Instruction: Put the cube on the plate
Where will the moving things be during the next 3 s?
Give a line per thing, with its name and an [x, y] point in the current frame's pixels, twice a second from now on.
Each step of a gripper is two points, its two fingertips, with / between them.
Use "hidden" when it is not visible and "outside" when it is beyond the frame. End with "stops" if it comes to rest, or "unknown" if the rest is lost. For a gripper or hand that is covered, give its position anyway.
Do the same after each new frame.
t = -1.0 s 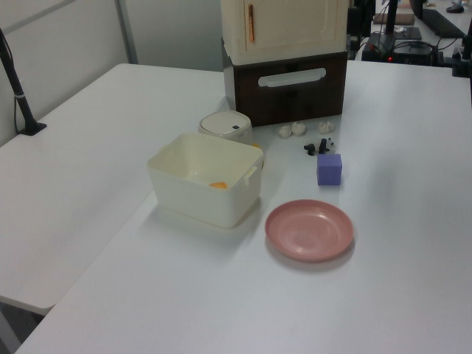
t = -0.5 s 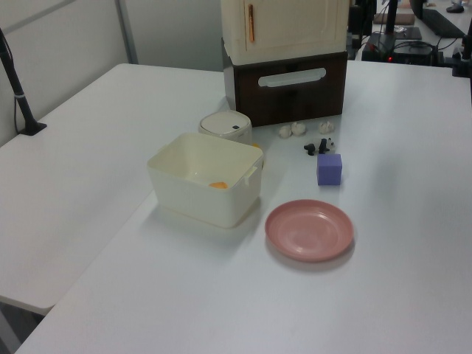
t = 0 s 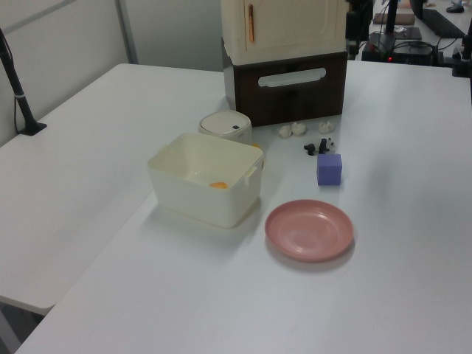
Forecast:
purple cube: [329, 170] [329, 170] [329, 170] [332, 172] [326, 183] [316, 214] [306, 226]
gripper: [365, 40]/[355, 53] [341, 85]/[337, 99] [328, 148]/[328, 166] [327, 168]/[328, 182] [324, 173]/[322, 186] [323, 195]/[311, 218] [317, 166]/[302, 190]

